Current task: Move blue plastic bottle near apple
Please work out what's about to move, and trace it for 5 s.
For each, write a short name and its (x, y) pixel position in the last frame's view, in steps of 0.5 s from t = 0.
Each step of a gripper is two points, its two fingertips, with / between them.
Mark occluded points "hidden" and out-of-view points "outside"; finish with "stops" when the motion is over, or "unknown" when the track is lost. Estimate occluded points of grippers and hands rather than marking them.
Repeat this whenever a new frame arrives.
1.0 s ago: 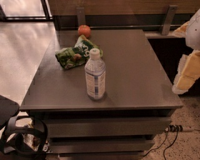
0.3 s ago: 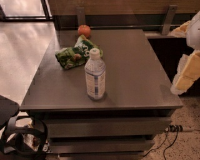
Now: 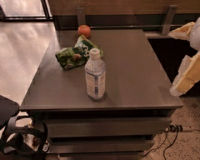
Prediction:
blue plastic bottle: (95, 76) (95, 76) (95, 76) (95, 76) (95, 76) (95, 74) (94, 72) (93, 72) (92, 72) (102, 46) (115, 13)
robot gripper: (172, 92)/(169, 34) (155, 93)/(155, 40) (140, 92)/(141, 43) (121, 92)/(125, 47) (110, 92)/(115, 51) (100, 84)/(105, 55) (90, 76)/(96, 58) (89, 76)/(95, 58) (88, 76)/(94, 58) (99, 49)/(103, 33) (110, 13)/(113, 0)

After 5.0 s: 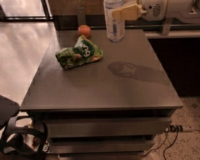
blue plastic bottle: (115, 13) (119, 5) (120, 3) (120, 5) (118, 7) (116, 10) (110, 16) (108, 21) (107, 25) stops
robot gripper: (110, 13)/(113, 0) (115, 3)/(118, 0) (116, 1)/(119, 0) (115, 2)/(118, 0) (113, 4)/(116, 0) (110, 8)/(114, 2) (106, 14)/(109, 9) (104, 20)/(107, 15) (102, 24)/(106, 18) stops

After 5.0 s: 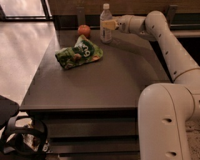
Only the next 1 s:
robot gripper: (102, 24)/(105, 18) (100, 25)/(104, 18) (96, 28)/(104, 17)

